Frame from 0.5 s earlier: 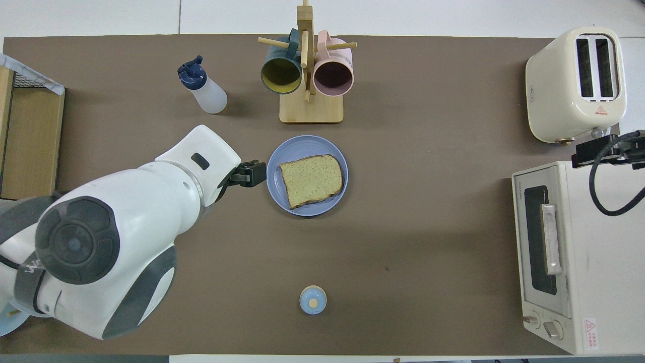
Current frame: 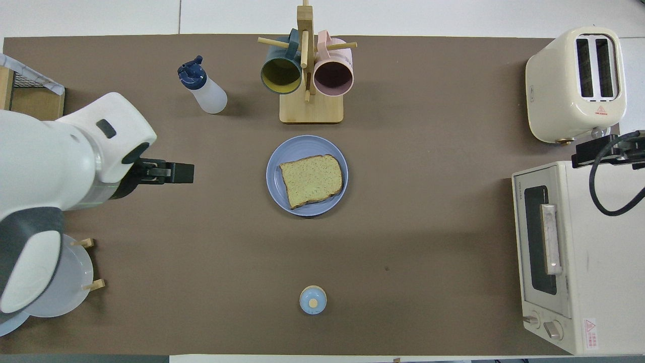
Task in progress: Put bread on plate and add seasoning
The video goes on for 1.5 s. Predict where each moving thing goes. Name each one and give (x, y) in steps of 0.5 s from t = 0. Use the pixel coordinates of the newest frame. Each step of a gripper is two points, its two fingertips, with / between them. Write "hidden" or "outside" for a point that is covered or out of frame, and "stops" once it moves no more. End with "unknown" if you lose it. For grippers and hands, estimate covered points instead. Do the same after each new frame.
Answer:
robot's left gripper: (180, 171)/(126, 169) (86, 183)/(31, 177) (75, 195)/(19, 190) (61, 176)/(2, 171)

